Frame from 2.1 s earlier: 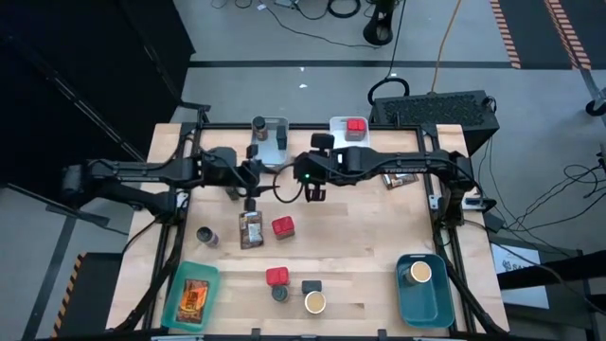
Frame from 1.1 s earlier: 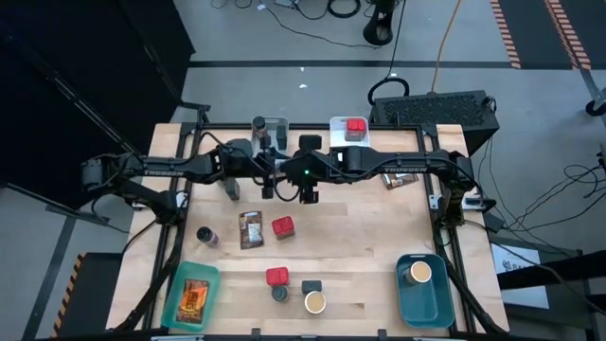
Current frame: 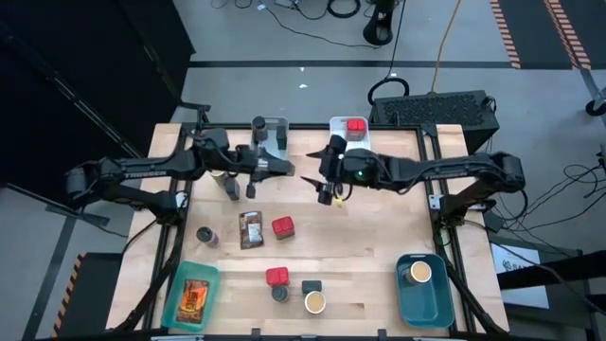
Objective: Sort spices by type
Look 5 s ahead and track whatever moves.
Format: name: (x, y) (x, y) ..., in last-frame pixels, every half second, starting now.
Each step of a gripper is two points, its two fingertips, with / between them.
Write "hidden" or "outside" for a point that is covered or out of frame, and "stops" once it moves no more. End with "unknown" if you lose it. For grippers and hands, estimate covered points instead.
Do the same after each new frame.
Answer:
dark spice bottle: (284, 168) (287, 169) (288, 169) (288, 166) (289, 164) (289, 163) (289, 163) (289, 163) (278, 135) (259, 128) hidden
robot's left gripper: (287, 164)/(286, 172) (288, 164)/(287, 173) (289, 164)/(288, 173) (289, 163)/(289, 175) (288, 154)/(288, 177) (283, 150)/(284, 172) (291, 153)/(291, 175) (290, 157)/(290, 167) (271, 128)/(276, 135) (250, 127)/(257, 129) (253, 134)/(260, 136)
robot's right gripper: (301, 176)/(306, 156) (293, 178)/(297, 157) (289, 175)/(292, 160) (290, 173)/(291, 166) (295, 172)/(296, 165) (300, 168)/(302, 162) (300, 168)/(302, 162) (300, 169)/(302, 163) (301, 162)/(311, 144) (306, 156)/(316, 139) (307, 153)/(318, 136)

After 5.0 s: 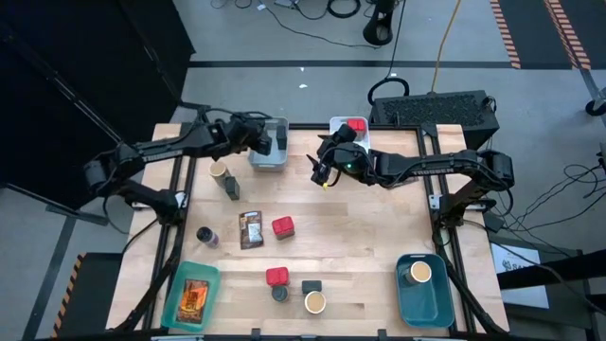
robot's left gripper: (253, 134)/(260, 136) (259, 132)/(266, 134) (260, 132)/(268, 134) (260, 133)/(267, 135) (262, 133)/(270, 135) (263, 135)/(271, 137) (262, 134)/(270, 137) (263, 135)/(271, 138) (264, 136)/(272, 139) (262, 134)/(275, 138) (268, 138)/(277, 148)

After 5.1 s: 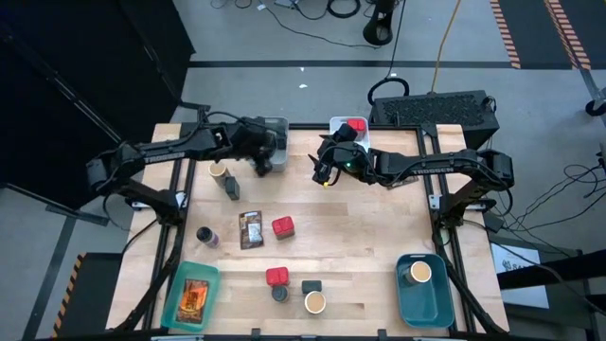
robot's left gripper: (266, 145)/(271, 154) (266, 153)/(266, 153) (268, 151)/(268, 151) (268, 148)/(268, 148) (271, 142)/(271, 142) (264, 144)/(264, 144) (269, 140)/(269, 140) (261, 135)/(261, 135) (264, 136)/(264, 136) (262, 139)/(262, 139) (279, 146)/(279, 146)

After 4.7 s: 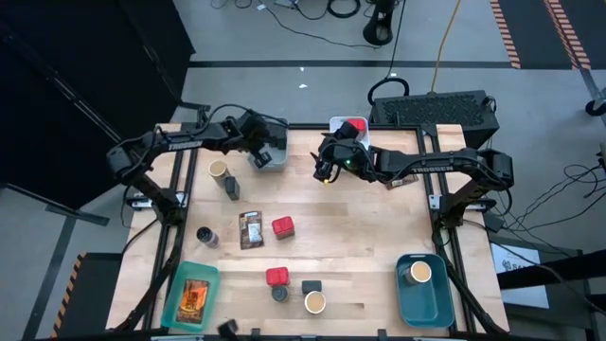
robot's left gripper: (264, 145)/(264, 145) (278, 143)/(278, 143) (279, 142)/(279, 142) (280, 142)/(280, 142) (280, 139)/(280, 139) (277, 143)/(277, 143) (264, 175)/(264, 176) (252, 182)/(252, 182) (239, 172)/(239, 172) stops
robot's right gripper: (311, 150)/(322, 134) (311, 150)/(322, 133) (311, 150)/(322, 133) (312, 150)/(322, 134) (312, 150)/(322, 134) (312, 150)/(323, 134) (310, 160)/(319, 143) (302, 194)/(304, 173) (285, 227)/(283, 205) (286, 233)/(284, 210) (289, 233)/(285, 212)

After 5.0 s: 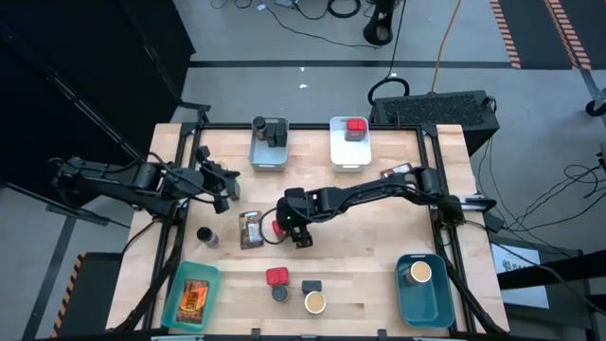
red-lidded spice tin: (283, 227) (294, 203) (305, 178) (315, 153) (336, 145) (352, 139) (352, 141) stops
robot's right gripper: (289, 233)/(285, 212) (287, 231)/(284, 216) (296, 207)/(294, 196) (320, 158)/(319, 147) (352, 137)/(356, 128) (354, 145)/(357, 136) (353, 148)/(356, 139) (352, 151)/(356, 140) (357, 146)/(362, 134) (351, 152)/(354, 143) (354, 153)/(354, 153)

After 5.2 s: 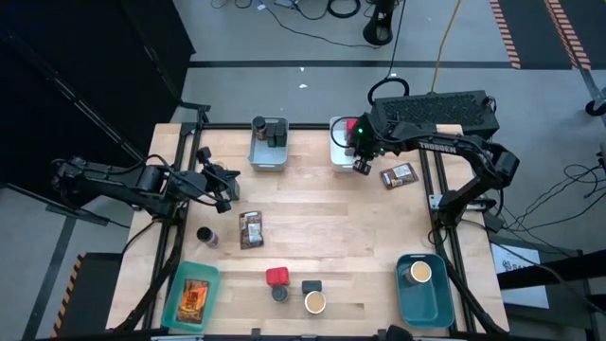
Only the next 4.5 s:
robot's right gripper: (359, 150)/(359, 150) (360, 146)/(360, 146) (351, 149)/(351, 149) (351, 146)/(351, 146) (351, 148)/(351, 148) (351, 154)/(351, 154) (366, 179)/(366, 179) (374, 194)/(374, 194) (383, 205)/(383, 205) (385, 182)/(387, 181)

